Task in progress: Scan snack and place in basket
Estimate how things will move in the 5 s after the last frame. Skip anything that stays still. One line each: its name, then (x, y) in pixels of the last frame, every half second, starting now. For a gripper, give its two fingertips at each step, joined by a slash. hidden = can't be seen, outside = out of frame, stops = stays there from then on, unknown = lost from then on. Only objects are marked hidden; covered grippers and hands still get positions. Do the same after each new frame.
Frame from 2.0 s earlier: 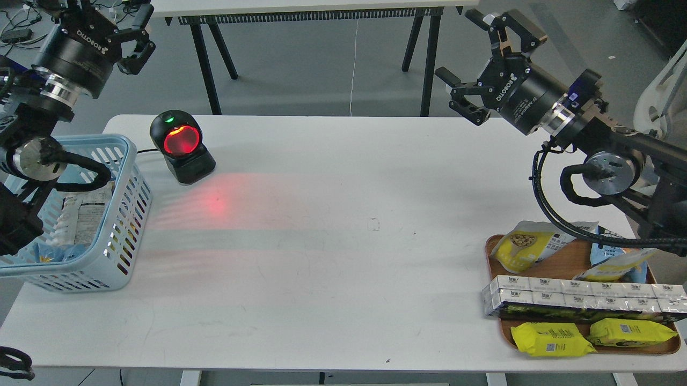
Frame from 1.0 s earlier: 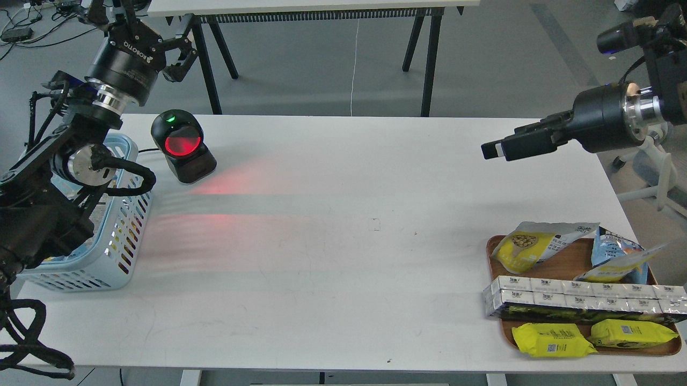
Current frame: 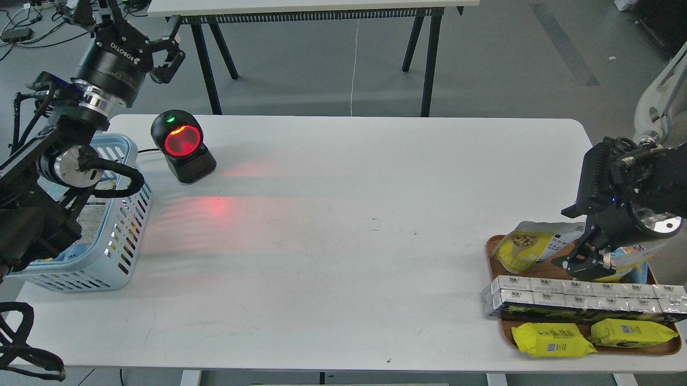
yellow and white snack pouch: (537, 244) (536, 245) (527, 242) (403, 193) (335, 231) (325, 251) (323, 265) stops
robot's left gripper: outside/(184, 25) outside/(182, 30) outside/(182, 30) outside/(182, 28) outside/(169, 26) outside/(170, 27) outside/(164, 20) outside/(165, 16) outside outside (318, 236)/(300, 190)
robot's right gripper: (560, 261)/(568, 220) (547, 242)/(547, 239) (551, 234)/(551, 234) (421, 172)/(421, 172) (342, 226)/(342, 225) (333, 265)/(335, 218) (301, 158)/(330, 132) outside outside (616, 17)/(574, 71) (602, 40)/(564, 92)

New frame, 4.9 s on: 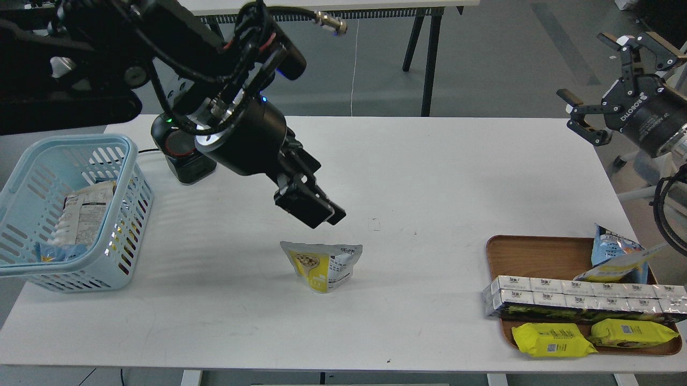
yellow and white snack pouch: (323, 265) (323, 265) (323, 265) (325, 261) (290, 187) (223, 123) (192, 147) (104, 103) (50, 126) (93, 172) (114, 175)
robot's left gripper: (332, 220)/(309, 176) (316, 268)/(299, 227) (328, 262)/(324, 254) (327, 247)/(327, 247) (295, 187)/(295, 187) (212, 92)/(212, 92) (191, 137)/(191, 137) (95, 70)/(95, 70) (32, 115)/(32, 115) (95, 163)/(94, 161) (128, 145)/(91, 125)
robot's right gripper: (603, 39)/(564, 91) (605, 42)/(565, 93) (619, 43)/(578, 95) (630, 48)/(589, 99) (629, 48)/(587, 100) (626, 46)/(584, 98) (625, 47)/(584, 98) (618, 53)/(578, 104) (613, 54)/(573, 104) (613, 53)/(573, 103) (608, 57)/(569, 107)

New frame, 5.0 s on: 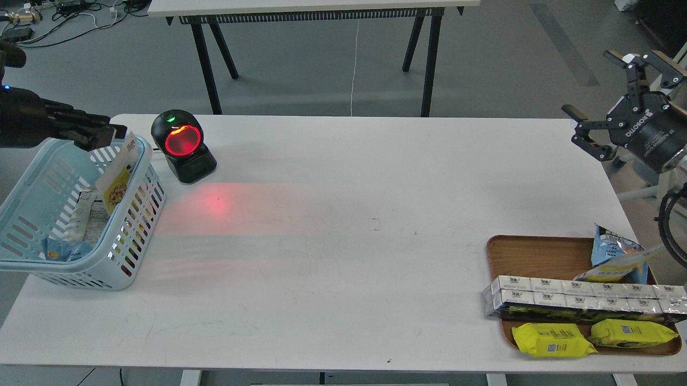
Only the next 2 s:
robot's left gripper: (128, 143)/(91, 123) outside outside (249, 5)/(261, 54) (239, 28)/(251, 74)
robot's right gripper: (608, 57)/(569, 106) outside/(551, 35) outside/(500, 33) (460, 45)/(442, 93) (481, 44)/(451, 91)

